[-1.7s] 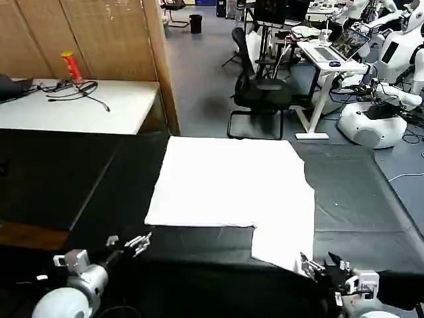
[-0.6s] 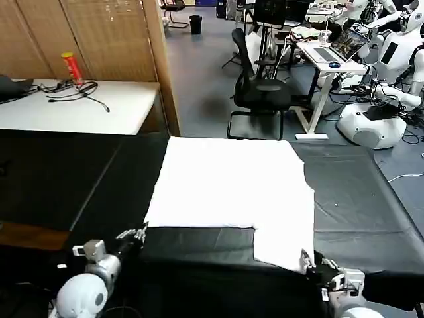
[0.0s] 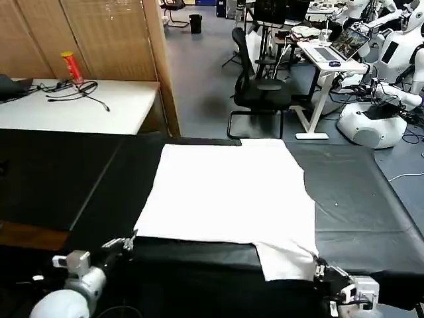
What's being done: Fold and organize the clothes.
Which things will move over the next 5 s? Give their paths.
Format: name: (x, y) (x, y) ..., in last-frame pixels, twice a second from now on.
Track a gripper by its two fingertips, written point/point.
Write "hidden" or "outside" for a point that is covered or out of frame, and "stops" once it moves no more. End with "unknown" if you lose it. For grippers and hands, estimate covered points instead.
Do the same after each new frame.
white T-shirt: (235, 200) (231, 200) (228, 194) (226, 187) (226, 185) (226, 185) (226, 185) (223, 191) (219, 199) (215, 208) (215, 208)
robot's left gripper: (142, 229)/(142, 229) (130, 239)/(130, 239) (137, 208)/(137, 208) (142, 198)/(142, 198) (134, 191)/(154, 191) (131, 196)/(152, 196) (142, 210)/(145, 210) (139, 218)/(139, 218) (125, 229)/(125, 229) (102, 239)/(127, 242) (105, 192)/(130, 193)
robot's right gripper: (316, 255)/(317, 255) (310, 239)/(310, 239) (305, 194)/(305, 194) (294, 183)/(294, 183) (278, 186)/(298, 185) (288, 205)/(310, 203) (298, 215)/(301, 215) (302, 227)/(303, 227) (303, 240)/(305, 240) (291, 233)/(316, 230) (289, 174)/(312, 171)

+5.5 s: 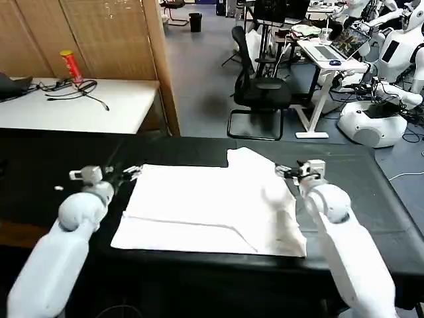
white T-shirt: (215, 208) (215, 208) (215, 208) (215, 208) (215, 208) (214, 209) (213, 210) (213, 218) (212, 222) stops
robot's left gripper: (123, 164)/(143, 163) (129, 165)/(147, 164) (137, 164)/(155, 162) (145, 165)/(149, 165) (148, 165)/(148, 165) (144, 160)/(144, 160) (136, 163)/(136, 163) (130, 182)/(130, 182) (127, 204)/(127, 204) (114, 210)/(136, 216) (119, 195)/(140, 194)
robot's right gripper: (272, 158)/(291, 156) (263, 157)/(281, 157) (263, 157)/(280, 158) (265, 159)/(276, 160) (270, 160)/(271, 160) (274, 154)/(275, 154) (281, 155)/(282, 155) (286, 179)/(288, 179) (283, 214)/(284, 214) (281, 210)/(303, 205) (286, 196)/(306, 197)

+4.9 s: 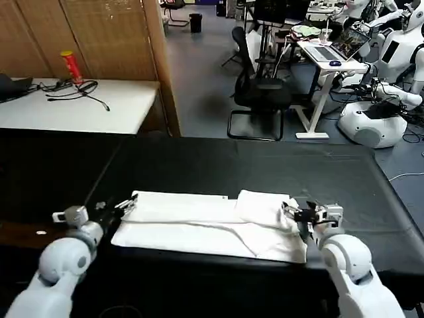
white T-shirt: (211, 225) (211, 225) (211, 223) (211, 220) (211, 215) (211, 214) (211, 214) (188, 211) (167, 208) (176, 209) (189, 210)
robot's left gripper: (115, 198)/(136, 197) (126, 193)/(145, 190) (137, 194)/(140, 194) (142, 189)/(142, 189) (122, 182)/(142, 181) (120, 192)/(140, 190) (134, 205)/(137, 205) (139, 206)/(139, 206) (91, 187)/(91, 187) (126, 195)/(126, 195) (186, 191)/(186, 191)
robot's right gripper: (285, 197)/(306, 197) (287, 197)/(303, 199) (290, 201)/(295, 202) (294, 191)/(295, 191) (287, 187)/(309, 188) (286, 186)/(308, 185) (284, 183)/(308, 181) (285, 178)/(308, 177) (284, 179)/(307, 178) (291, 182)/(315, 182) (292, 184)/(316, 184)

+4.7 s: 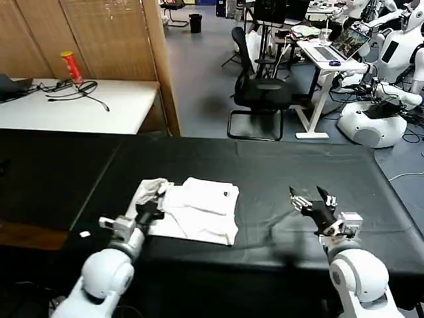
white T-shirt: (185, 210) (192, 211) (193, 211) (194, 211) (194, 211) (194, 211) (195, 211) (196, 211) stops
robot's left gripper: (156, 190)/(156, 190) (201, 193)/(201, 193) (222, 196)/(223, 197) (225, 201)/(247, 207) (184, 170)/(207, 177) (158, 173)/(181, 180) (154, 176)/(177, 183) (155, 178)/(178, 184) (157, 181)/(179, 187) (158, 190)/(178, 192) (156, 196)/(173, 194)
robot's right gripper: (292, 183)/(316, 183) (293, 184)/(317, 184) (293, 186)/(317, 186) (280, 184)/(303, 182) (237, 202)/(257, 192) (213, 203)/(231, 192) (208, 202)/(223, 189) (219, 196)/(221, 194) (230, 200)/(249, 190) (248, 189)/(268, 183) (244, 189)/(266, 182)

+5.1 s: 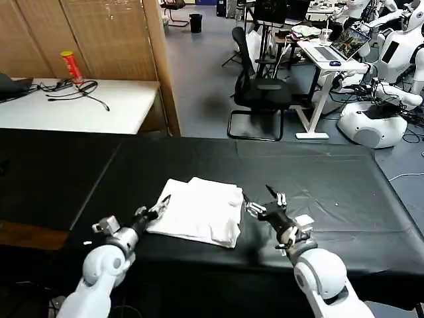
white T-shirt: (198, 212) (162, 203) (127, 194) (96, 186) (138, 199) (158, 208) (161, 210) (175, 211) (201, 211) (213, 211) (213, 211)
robot's left gripper: (158, 197)/(172, 194) (164, 198)/(164, 198) (144, 191)/(144, 191) (87, 161)/(87, 161) (134, 169)/(134, 169) (182, 182)/(204, 190) (170, 179)/(193, 186) (155, 171)/(179, 178) (145, 174)/(169, 180) (137, 181)/(161, 185) (127, 194)/(151, 197)
robot's right gripper: (244, 189)/(265, 182) (243, 188)/(265, 181) (247, 187)/(269, 181) (244, 186)/(266, 180) (244, 190)/(267, 184) (224, 211)/(244, 208) (202, 213)/(220, 210) (201, 215)/(201, 215) (235, 213)/(238, 213) (253, 213)/(274, 207) (269, 204)/(294, 198)

